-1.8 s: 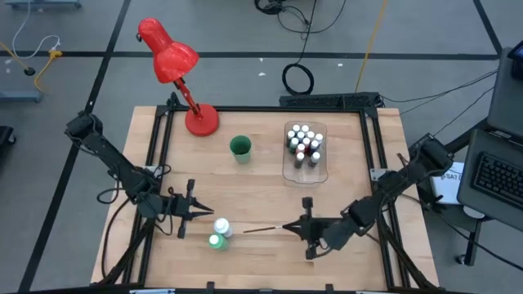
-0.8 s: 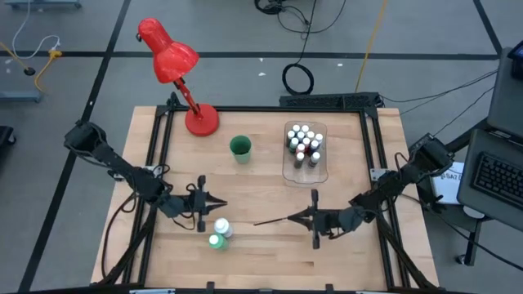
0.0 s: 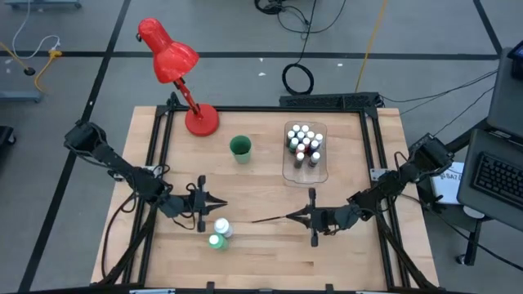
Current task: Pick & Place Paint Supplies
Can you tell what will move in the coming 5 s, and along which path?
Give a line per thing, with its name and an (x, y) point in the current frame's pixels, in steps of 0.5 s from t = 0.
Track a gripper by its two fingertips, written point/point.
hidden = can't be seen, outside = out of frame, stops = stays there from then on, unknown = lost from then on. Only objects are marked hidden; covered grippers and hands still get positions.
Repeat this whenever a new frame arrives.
thin paintbrush: (272, 218) (273, 217) (273, 224) (277, 231) (281, 239) (280, 242) (279, 242) (276, 233) (276, 232) (276, 232) (270, 227)
robot's left gripper: (228, 203)/(228, 205) (230, 200)/(230, 202) (241, 203)/(241, 209) (258, 217)/(253, 238) (263, 218)/(255, 239) (263, 230)/(252, 251) (261, 238)/(250, 258) (265, 243)/(254, 262) (270, 246)/(260, 264) (270, 245)/(266, 253) (270, 241)/(270, 241)
robot's right gripper: (287, 216)/(287, 216) (286, 216)/(286, 216) (286, 222)/(286, 222) (290, 226)/(290, 226) (290, 226)/(290, 226) (290, 231)/(290, 231) (291, 236)/(291, 236) (287, 226)/(287, 226) stops

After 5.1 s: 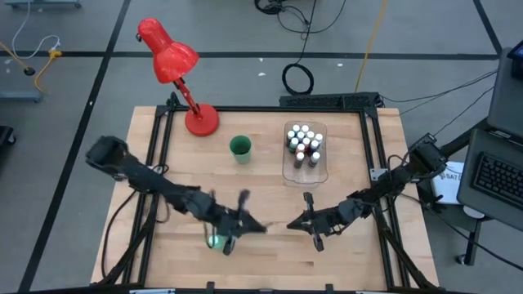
thin paintbrush: (268, 225) (261, 199) (254, 173) (247, 155) (243, 151) (239, 146) (239, 146) (244, 145) stops
robot's left gripper: (267, 235)/(267, 235) (251, 162)/(251, 162) (251, 147)/(251, 147) (251, 148)/(251, 148) (242, 138)/(242, 138) (238, 136)/(239, 136) (238, 135)/(238, 136) (244, 137)/(244, 137) (246, 138)/(246, 138) (245, 137)/(249, 143) (230, 133)/(235, 149)

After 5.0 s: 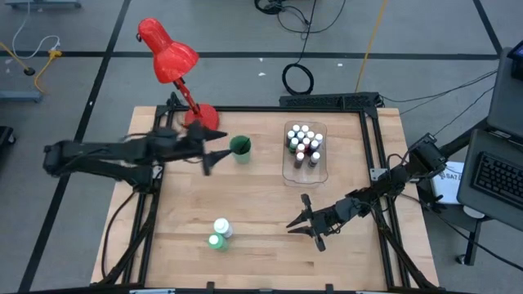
robot's left gripper: (230, 133)/(235, 149) (203, 156)/(203, 165) (212, 173)/(212, 174) (209, 192)/(209, 192) (207, 196)/(207, 196) (207, 196)/(207, 197) (212, 196)/(211, 196) (214, 197)/(214, 197) (214, 218)/(214, 219) (213, 233)/(210, 239) (215, 235)/(208, 252)
robot's right gripper: (287, 231)/(286, 227) (287, 231)/(286, 227) (287, 231)/(286, 227) (287, 231)/(286, 227) (287, 231)/(286, 227) (287, 231)/(286, 227) (286, 229)/(285, 225) (286, 228)/(285, 224) (283, 221)/(282, 218) (292, 241)/(290, 237) (295, 244)/(294, 242)

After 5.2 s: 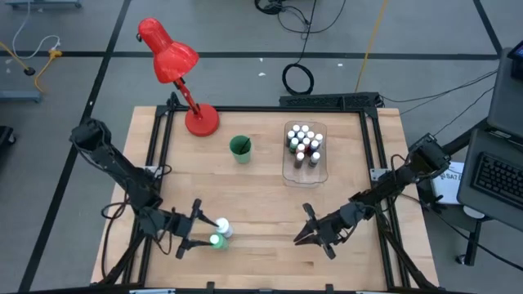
green paint bottle: (218, 242) (220, 241) (219, 243) (219, 244) (218, 246) (218, 246) (219, 246) (220, 246) (221, 245) (220, 247) (240, 219)
robot's left gripper: (219, 229)/(213, 246) (221, 229)/(215, 246) (220, 235)/(212, 252) (218, 236)/(209, 253) (219, 236)/(211, 252) (222, 238)/(213, 254) (219, 245)/(212, 255) (221, 242)/(215, 252) (222, 241)/(216, 251) (220, 244)/(217, 249) (226, 217)/(223, 224)

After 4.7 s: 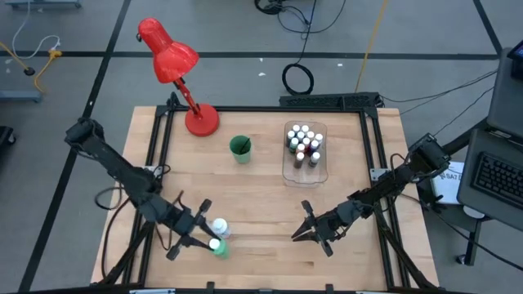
green paint bottle: (219, 248) (255, 200) (286, 165) (293, 155) (293, 160) (295, 167) stops
robot's left gripper: (219, 244)/(215, 250) (237, 178)/(236, 186) (288, 148)/(289, 154) (294, 140)/(295, 145) (296, 146)/(297, 151) (298, 156)/(299, 160) (297, 150)/(300, 165) (263, 172)/(256, 188) (208, 186)/(208, 188) (210, 183)/(210, 184) (195, 190)/(195, 191)
robot's right gripper: (292, 240)/(291, 238) (292, 240)/(291, 238) (296, 242)/(295, 239) (304, 246)/(304, 244) (304, 246)/(303, 244) (303, 246)/(303, 244) (303, 245)/(302, 243) (302, 246)/(302, 244) (295, 236)/(295, 233) (293, 231)/(292, 229) (292, 232)/(292, 230)

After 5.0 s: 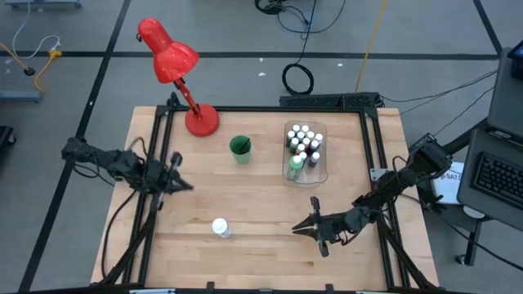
white paint bottle: (221, 228) (221, 228) (221, 228) (221, 228) (221, 228) (222, 228) (228, 226) (258, 209) (301, 182) (317, 167) (314, 165)
robot's left gripper: (195, 186)/(195, 186) (205, 203)/(204, 205) (212, 211)/(203, 225) (221, 209)/(212, 227) (226, 218)/(216, 235) (229, 223)/(220, 238) (231, 224)/(228, 230) (260, 207)/(258, 215) (317, 176)/(316, 183) (329, 159)/(327, 166) (327, 153)/(326, 159)
robot's right gripper: (292, 232)/(292, 230) (292, 232)/(292, 230) (292, 232)/(292, 230) (292, 232)/(292, 230) (292, 232)/(292, 230) (292, 232)/(292, 230) (293, 232)/(292, 229) (304, 254)/(303, 252) (330, 282)/(328, 280) (342, 292)/(340, 292) (337, 288)/(336, 286)

